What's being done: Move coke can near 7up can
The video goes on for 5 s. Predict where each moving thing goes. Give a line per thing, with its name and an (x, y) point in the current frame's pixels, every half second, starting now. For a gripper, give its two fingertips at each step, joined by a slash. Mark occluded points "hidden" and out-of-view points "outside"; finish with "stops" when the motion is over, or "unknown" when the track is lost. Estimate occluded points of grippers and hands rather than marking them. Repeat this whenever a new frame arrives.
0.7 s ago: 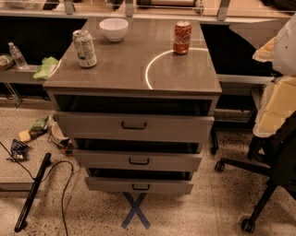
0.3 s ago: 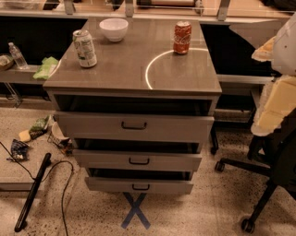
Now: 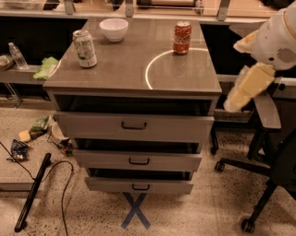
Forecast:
red Coke can: (182, 38) (182, 38) (182, 38) (182, 38) (182, 38) (182, 38) (180, 37) (166, 40) (159, 42) (154, 41) (145, 35)
robot gripper: (229, 108)/(234, 46) (208, 77)/(229, 34) (197, 67)/(226, 37) (192, 65)/(224, 44) (181, 58)/(212, 39) (171, 46)/(192, 32) (165, 40)/(175, 31) (154, 41)/(162, 32) (148, 42)/(156, 33) (143, 41)/(151, 32) (134, 35)/(142, 27)

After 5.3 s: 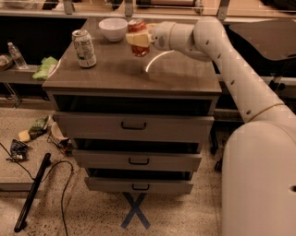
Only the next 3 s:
red Coke can: (139, 38) (126, 47) (114, 50) (106, 48) (100, 52) (102, 54) (102, 54)
robot gripper: (127, 38)/(135, 29) (114, 47)/(122, 37) (102, 50)/(110, 41) (93, 49)/(101, 39) (84, 51)/(95, 37) (98, 53)/(127, 27) (130, 44)/(167, 14)

